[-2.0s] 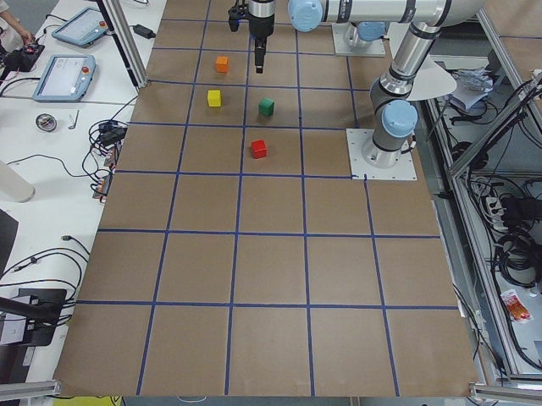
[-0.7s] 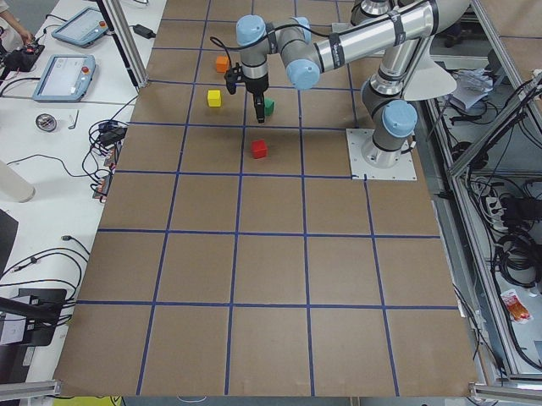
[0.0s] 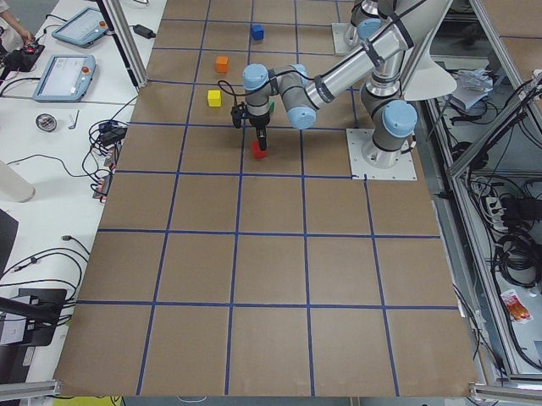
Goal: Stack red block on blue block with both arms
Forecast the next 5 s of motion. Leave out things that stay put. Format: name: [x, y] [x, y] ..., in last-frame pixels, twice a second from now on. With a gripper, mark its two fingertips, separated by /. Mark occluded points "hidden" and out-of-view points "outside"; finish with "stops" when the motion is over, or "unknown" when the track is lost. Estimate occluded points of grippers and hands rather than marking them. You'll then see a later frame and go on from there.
red block: [258, 149] [256, 139] [253, 129] [251, 118] [250, 99] [249, 80] [248, 74] [247, 77] stops
robot's left gripper: [263, 150]/[261, 133] [261, 158]/[259, 141] [256, 153]/[255, 143] [249, 122]/[251, 113] [243, 80]/[245, 72] [248, 75]/[249, 67] [248, 81]/[249, 73] [244, 82]/[245, 69] [234, 71]/[237, 56] [239, 71]/[244, 54] [250, 65]/[254, 47]
robot's right gripper: outside outside outside outside outside outside outside outside outside [255, 3]/outside [245, 25]/[248, 14]

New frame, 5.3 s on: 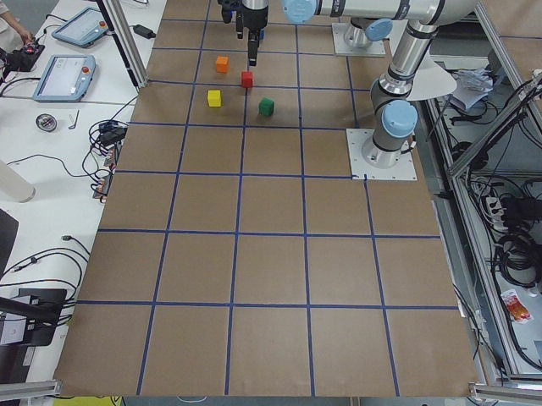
red block: [246, 79] [246, 79] [246, 79] [246, 79] [246, 79] [246, 78] [244, 64] [245, 51] [250, 38] [255, 26] [257, 22]
robot's right gripper: [242, 40]/[245, 29] [242, 64]/[245, 52] [245, 76]/[248, 64] [248, 81]/[249, 69] [249, 84]/[250, 73] [248, 85]/[248, 76] [244, 77]/[245, 70] [245, 47]/[247, 41] [254, 27]/[254, 21] [259, 26]/[259, 20] [259, 26]/[257, 20]

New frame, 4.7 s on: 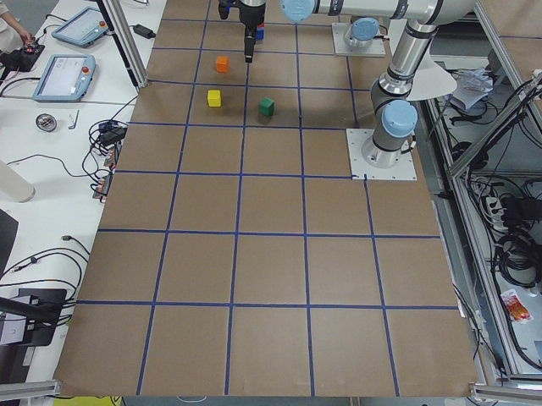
robot's right gripper: [260, 25]/[258, 20] [259, 26]/[257, 21] [260, 28]/[257, 22] [260, 27]/[258, 22] [260, 28]/[257, 22] [259, 28]/[256, 20] [260, 23]/[256, 13] [265, 1]/outside outside outside outside

